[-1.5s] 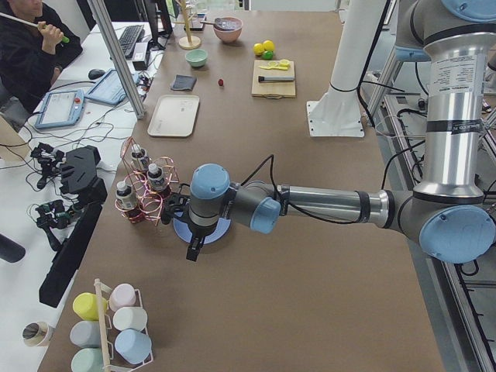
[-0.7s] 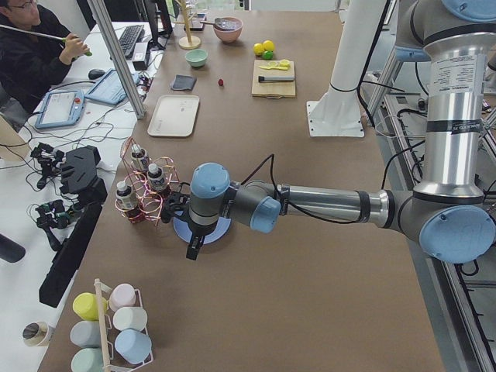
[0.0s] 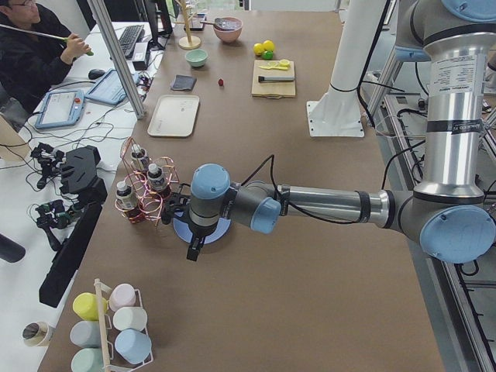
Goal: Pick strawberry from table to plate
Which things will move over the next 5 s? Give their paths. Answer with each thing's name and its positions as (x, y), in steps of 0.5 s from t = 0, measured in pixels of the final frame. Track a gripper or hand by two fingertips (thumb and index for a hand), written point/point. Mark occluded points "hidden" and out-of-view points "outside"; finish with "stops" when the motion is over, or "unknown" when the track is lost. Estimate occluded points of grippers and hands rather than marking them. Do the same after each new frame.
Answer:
human hand on the left: (67, 40)/(75, 36) (68, 40)/(75, 36) (68, 40)/(76, 36) (68, 39)/(76, 36) (68, 39)/(76, 35) (68, 39)/(75, 35) (64, 37)/(71, 32) (46, 27)/(50, 20) (29, 17)/(30, 9) stops
robot's left gripper: (194, 256)/(204, 231) (194, 257)/(204, 231) (193, 255)/(203, 229) (192, 254)/(203, 229) (188, 248)/(200, 224) (177, 243)/(191, 219) (169, 237)/(183, 215) (171, 237)/(183, 216) (179, 240)/(190, 221) (185, 248)/(195, 228) (189, 251)/(200, 231)
robot's right gripper: (241, 6)/outside (241, 6)/outside (242, 6)/outside (241, 6)/outside (240, 6)/outside (238, 4)/outside (232, 7)/(234, 1) (227, 14)/(227, 8) (224, 22)/(224, 16) (222, 27)/(223, 21) (223, 29)/(223, 23)

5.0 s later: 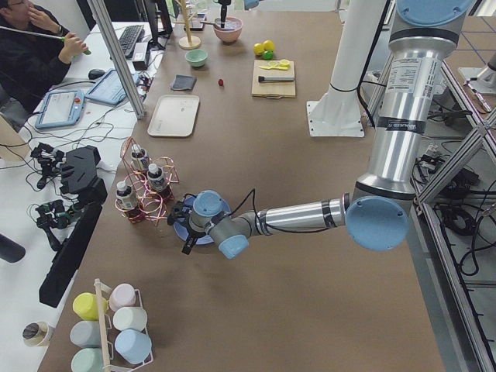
blue plate: (201, 221) (202, 220) (202, 219) (203, 217) (208, 211) (212, 205) (214, 188) (214, 159) (229, 135) (242, 118) (250, 107)
human hand on the left: (29, 16)/(30, 9) (41, 24)/(45, 18) (53, 33)/(59, 28) (63, 39)/(70, 35) (65, 39)/(73, 35) (68, 39)/(75, 36) stops
robot's left gripper: (189, 251)/(199, 231) (190, 251)/(200, 232) (193, 249)/(200, 235) (196, 249)/(202, 237) (199, 245)/(202, 240) (204, 233)/(204, 230) (205, 211)/(205, 210) (209, 187)/(209, 186) (227, 155)/(227, 154) (248, 137)/(247, 136) (256, 123)/(256, 122)
robot's right gripper: (223, 29)/(223, 23) (221, 30)/(222, 24) (220, 31)/(221, 25) (220, 31)/(221, 25) (219, 30)/(221, 25) (219, 30)/(221, 25) (219, 30)/(221, 24) (220, 30)/(221, 24) (220, 29)/(221, 24) (220, 38)/(221, 32) (218, 52)/(219, 46)

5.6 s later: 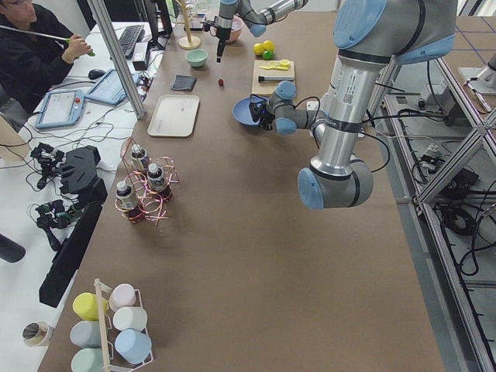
red strawberry: (221, 82) (221, 82) (221, 82) (221, 82) (221, 82) (221, 82) (221, 82) (221, 82) (219, 78) (216, 72) (223, 77)
robot's left gripper: (259, 126)/(259, 126) (259, 132)/(258, 129) (258, 134)/(254, 118) (252, 135)/(248, 118) (248, 141)/(245, 123) (245, 144)/(242, 127) (244, 145)/(241, 128) (244, 145)/(241, 128) (243, 144)/(240, 127) (230, 149)/(227, 131) (215, 174)/(216, 155)
robot's right gripper: (218, 61)/(219, 55) (219, 65)/(221, 58) (220, 70)/(222, 63) (221, 78)/(222, 70) (220, 82)/(222, 74) (218, 85)/(219, 78) (218, 85)/(219, 80) (218, 86)/(219, 80) (215, 81)/(216, 78) (214, 72)/(215, 69) (222, 78)/(222, 75)

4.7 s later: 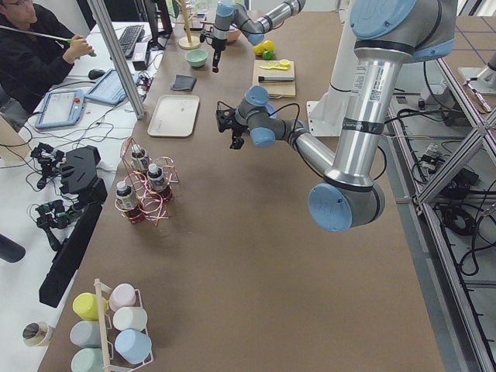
red strawberry: (215, 70) (227, 80) (241, 92) (255, 104) (258, 109) (257, 111) stops
robot's left gripper: (224, 156)/(222, 138) (211, 181)/(213, 162) (202, 203)/(206, 182) (195, 229)/(203, 208) (192, 239)/(203, 219) (193, 242)/(203, 221) (194, 242)/(203, 221) (194, 243)/(204, 221) (197, 246)/(205, 224) (201, 252)/(209, 227) (194, 257)/(202, 231)
robot's right gripper: (216, 73)/(216, 70) (225, 81)/(225, 78) (236, 93)/(236, 89) (253, 106)/(253, 103) (256, 112)/(256, 109) (254, 114)/(254, 109) (251, 99)/(251, 90) (242, 66)/(243, 56) (239, 39)/(238, 29) (238, 13)/(236, 5) (241, 11)/(241, 4)

